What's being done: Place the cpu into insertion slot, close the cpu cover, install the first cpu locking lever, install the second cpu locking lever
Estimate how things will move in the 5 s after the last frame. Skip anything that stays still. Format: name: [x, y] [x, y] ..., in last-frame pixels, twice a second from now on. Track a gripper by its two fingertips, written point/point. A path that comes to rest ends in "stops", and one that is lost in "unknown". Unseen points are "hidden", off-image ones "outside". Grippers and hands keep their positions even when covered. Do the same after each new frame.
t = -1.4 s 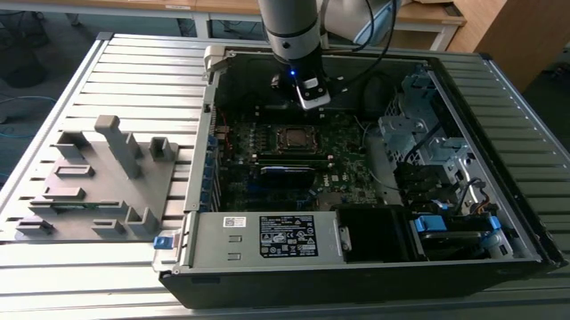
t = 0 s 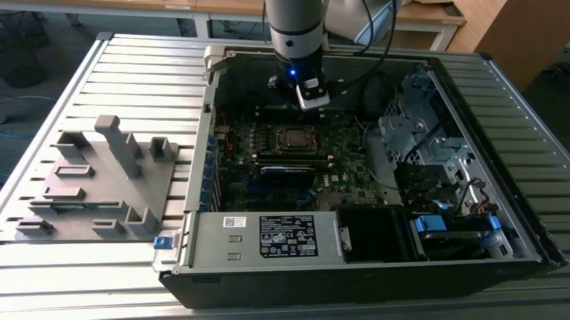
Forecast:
gripper: [305, 115]/[305, 115] [301, 118]/[301, 118] [299, 119]/[299, 119] [299, 119]/[299, 119] [299, 123]/[299, 123] [299, 124]/[299, 124] [299, 125]/[299, 125] [299, 125]/[299, 125] [299, 128]/[299, 128] [300, 132]/[300, 132] [300, 133]/[300, 133]

